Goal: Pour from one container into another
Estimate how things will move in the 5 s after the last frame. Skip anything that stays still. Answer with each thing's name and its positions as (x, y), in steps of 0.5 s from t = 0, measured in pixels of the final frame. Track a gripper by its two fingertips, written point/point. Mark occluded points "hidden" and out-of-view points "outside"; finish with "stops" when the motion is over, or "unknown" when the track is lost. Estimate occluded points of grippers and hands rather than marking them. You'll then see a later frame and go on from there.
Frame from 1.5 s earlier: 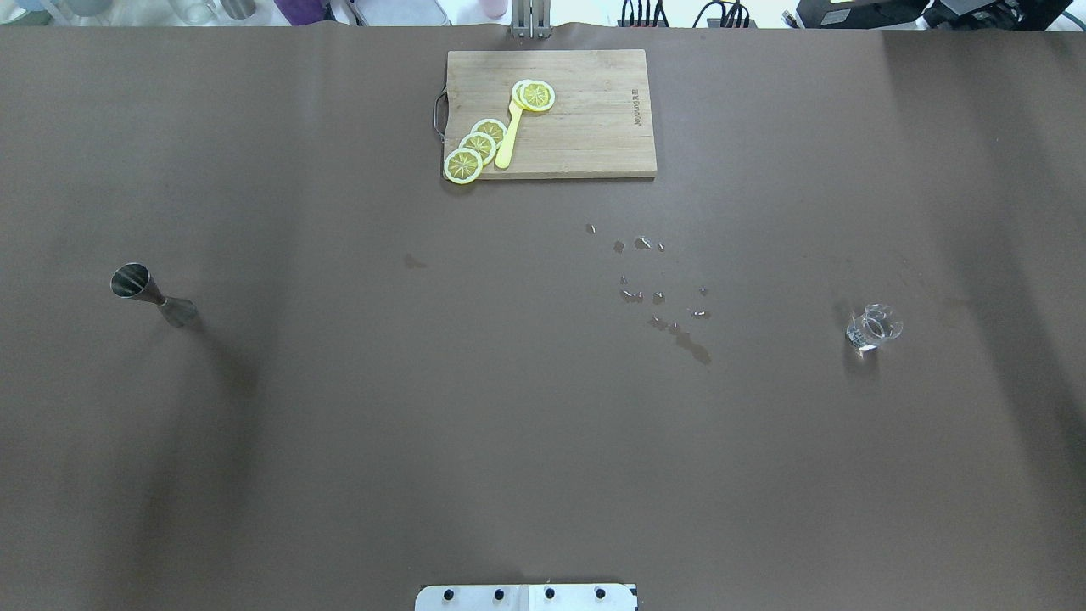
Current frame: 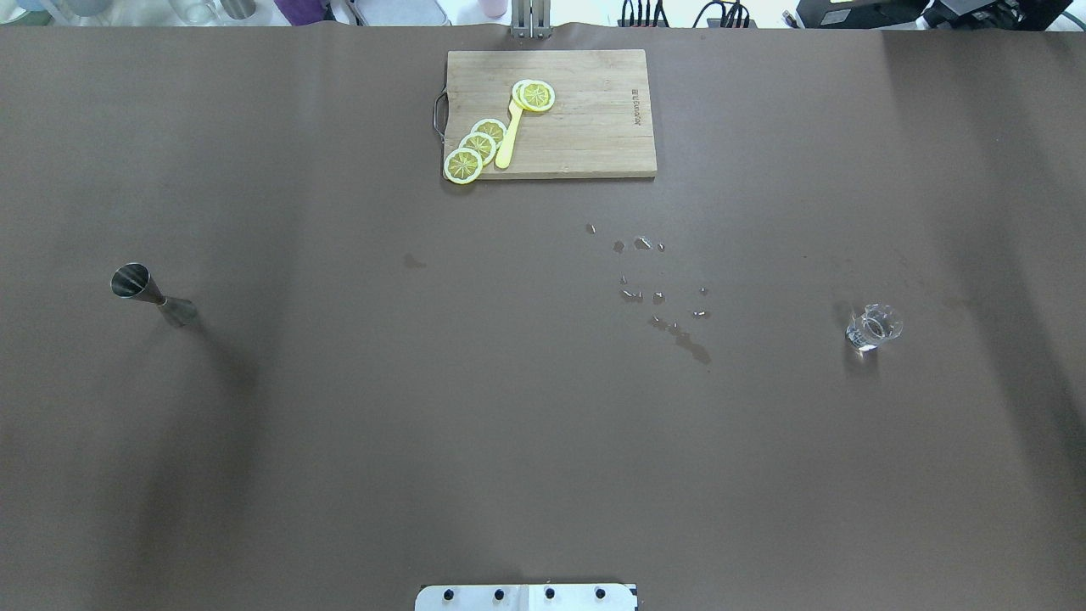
robot's left gripper: outside outside outside outside outside outside outside outside outside outside outside/(53, 128)
robot's right gripper: outside outside outside outside outside outside outside (1063, 269)/outside (998, 277)/(1038, 250) (982, 275)/(1022, 248) (939, 284)/(976, 258)

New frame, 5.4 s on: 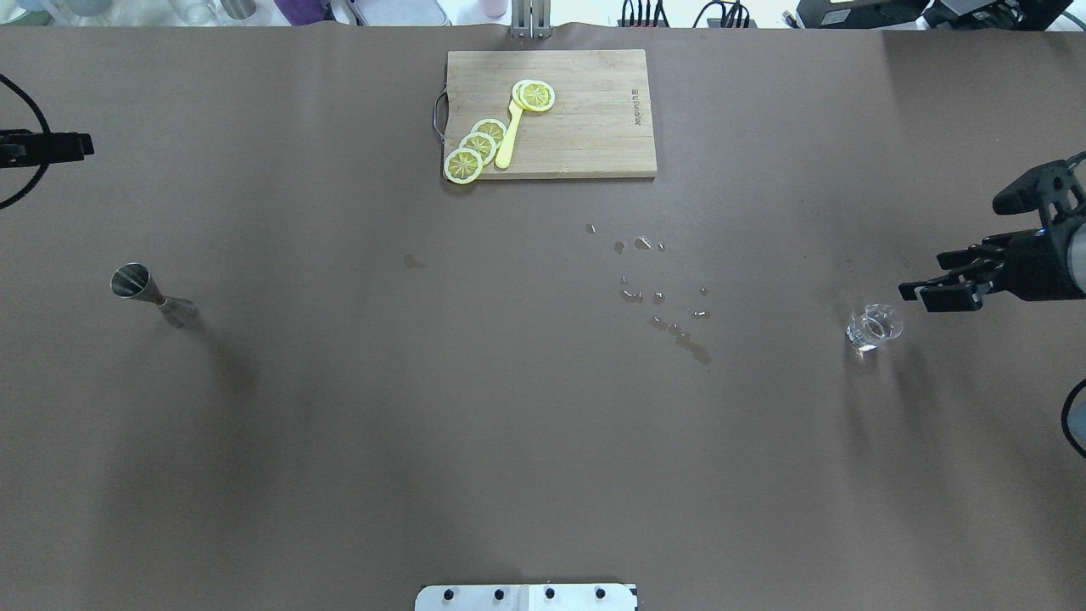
robot's left gripper: (12, 142)/(87, 143) outside/(74, 144) outside/(67, 139) outside/(64, 140) (5, 181)/(77, 176) (22, 217)/(94, 212) (46, 263)/(119, 262) (41, 284)/(113, 283) (57, 288)/(129, 287) (84, 285)/(153, 284) (90, 286)/(158, 285)
robot's right gripper: (903, 291)/(936, 264) (867, 317)/(907, 282) (861, 322)/(900, 287) (860, 333)/(900, 298) (855, 342)/(895, 307) (843, 344)/(883, 310) (841, 346)/(881, 312) (841, 346)/(877, 314) (844, 344)/(876, 316) stops

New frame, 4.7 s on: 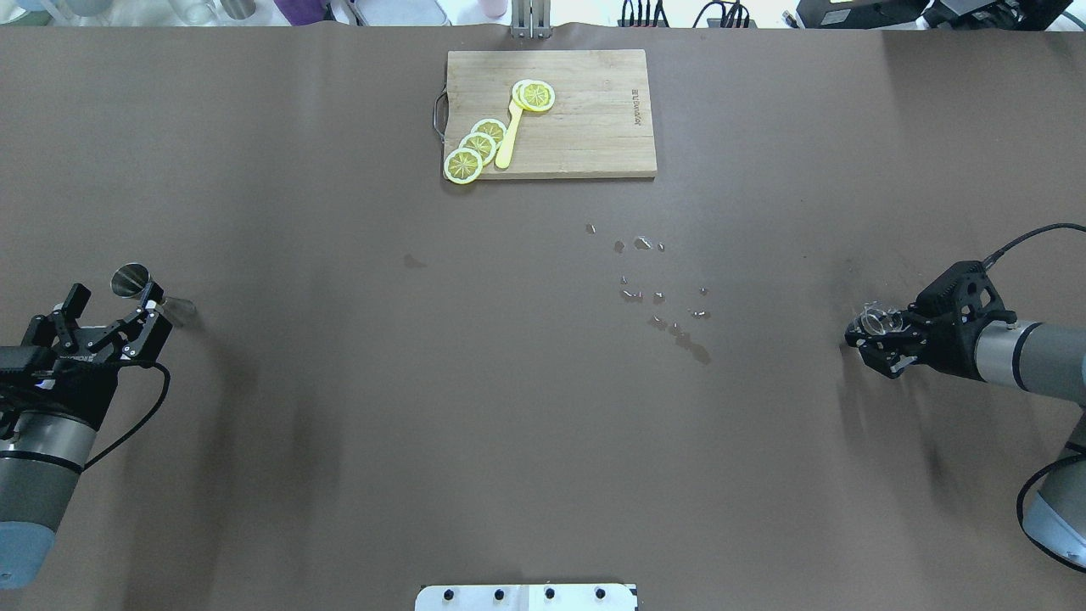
small clear glass cup: (874, 324) (876, 322) (873, 316) (811, 277) (755, 240) (734, 220) (743, 216) (737, 221) (728, 226) stops
robot's left gripper: (88, 285)/(156, 284) (91, 286)/(159, 285) (100, 285)/(167, 283) (105, 287)/(172, 284) (112, 290)/(176, 287) (113, 291)/(177, 287) (120, 282)/(185, 277) (124, 280)/(187, 275) (139, 274)/(177, 271) stops
robot's right gripper: (847, 337)/(868, 319) (848, 337)/(868, 318) (852, 333)/(870, 311) (814, 307)/(831, 283) (727, 268)/(744, 240) (711, 249)/(726, 218) (727, 247)/(741, 216) (717, 255)/(731, 223) (709, 261)/(722, 229) stops

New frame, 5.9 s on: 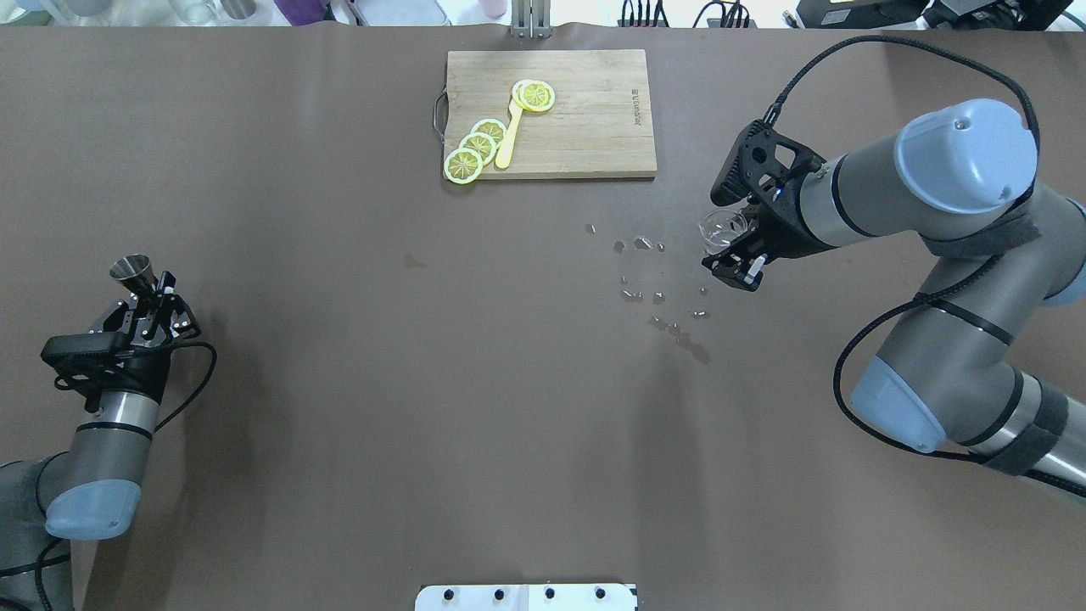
steel jigger: (151, 292) (158, 287) (180, 281) (250, 277) (324, 266) (406, 244) (482, 232) (537, 229) (578, 229) (602, 228) (614, 255)
small clear glass cup: (726, 231) (730, 227) (733, 222) (739, 215) (736, 216) (724, 229) (715, 237) (706, 239) (702, 236) (704, 237) (706, 212)
robot's left gripper: (157, 275)/(171, 274) (165, 271)/(179, 270) (191, 264)/(204, 263) (252, 262)/(266, 264) (332, 257)/(346, 262) (412, 231)/(424, 240) (488, 219)/(498, 230) (554, 223)/(562, 234) (593, 224)/(601, 236) (615, 222)/(622, 234) (630, 253)/(636, 266)
robot's right gripper: (707, 265)/(722, 234) (711, 262)/(726, 231) (714, 258)/(729, 227) (723, 248)/(739, 217) (723, 249)/(738, 218) (708, 266)/(720, 234) (700, 274)/(710, 241) (690, 278)/(698, 244) (688, 274)/(695, 241) (693, 275)/(697, 240) (699, 253)/(704, 218)

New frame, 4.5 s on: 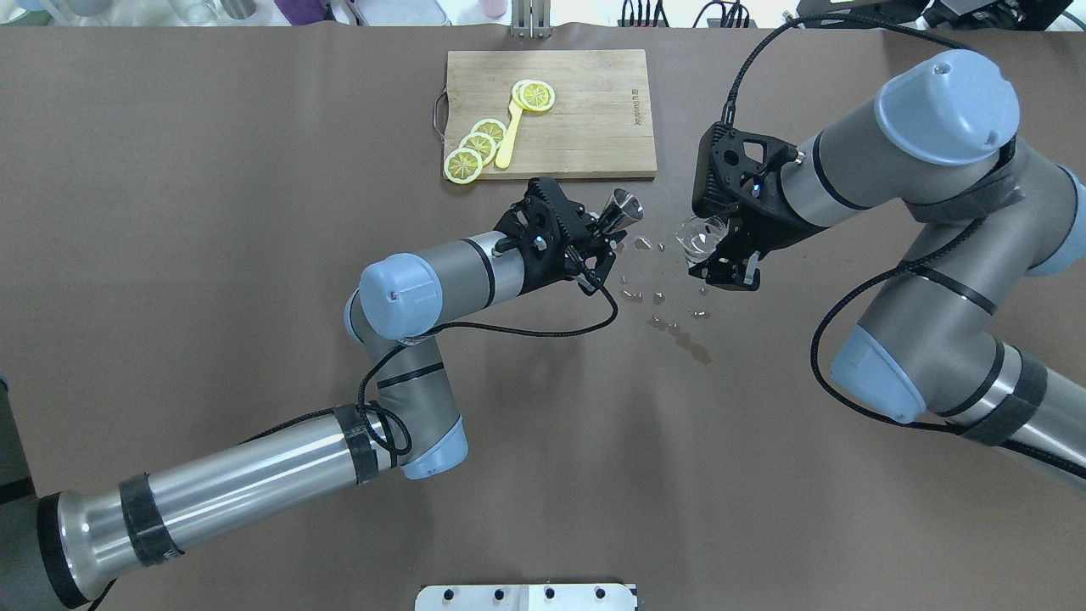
steel jigger: (604, 227) (615, 258) (614, 282) (614, 282) (614, 282) (615, 282) (622, 281) (629, 280) stops
small clear glass cup: (704, 238) (706, 210) (689, 201) (682, 213) (688, 233) (694, 252) (692, 263) (690, 270) stops
robot's left gripper: (616, 223)/(624, 235) (630, 258)/(636, 271) (627, 282)/(630, 296) (629, 282)/(632, 297) (629, 282)/(632, 296) (629, 281)/(633, 295) (639, 279)/(642, 293) (646, 278)/(649, 293) (653, 277)/(657, 292) stops
robot's right gripper: (694, 274)/(698, 239) (699, 250)/(704, 215) (683, 239)/(689, 205) (678, 257)/(684, 224) (681, 273)/(686, 240) (691, 294)/(695, 260) (689, 307)/(693, 273) (691, 310)/(693, 277) (693, 314)/(695, 280) (697, 318)/(698, 284) (700, 320)/(702, 286)

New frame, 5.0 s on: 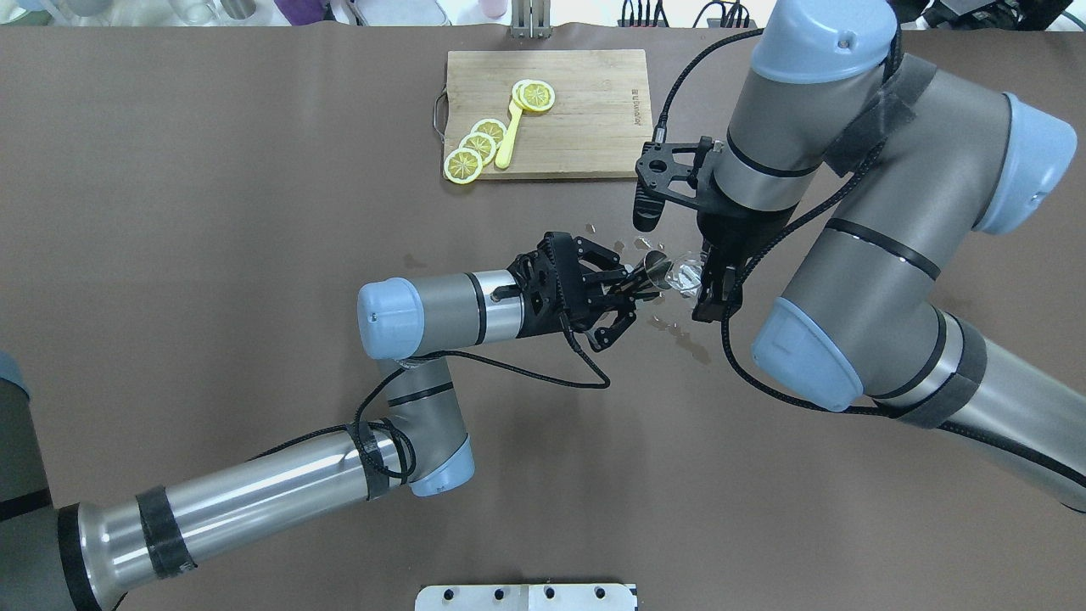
steel jigger: (636, 282) (636, 282) (636, 282) (636, 282) (641, 279) (641, 278) (641, 278) (640, 278) (631, 275) (616, 272) (594, 268)
small clear glass cup: (691, 277) (692, 275) (694, 272) (685, 267) (684, 263) (686, 261) (703, 257) (717, 251) (752, 237) (791, 226) (826, 226)
robot's left gripper: (654, 279)/(658, 293) (654, 279)/(658, 294) (654, 279)/(658, 293) (654, 278)/(658, 293) (657, 277)/(661, 291) (658, 276)/(662, 290) (658, 275)/(663, 290) (658, 276)/(662, 290) (655, 275)/(659, 289) (633, 272)/(638, 286) (595, 259)/(600, 273)
robot's right gripper: (700, 320)/(702, 286) (703, 317)/(705, 283) (708, 313)/(709, 279) (700, 305)/(703, 271) (698, 303)/(699, 269) (703, 302)/(702, 268) (718, 300)/(718, 265) (726, 292)/(726, 257) (751, 275)/(752, 238) (781, 268)/(786, 231) (832, 264)/(841, 228)

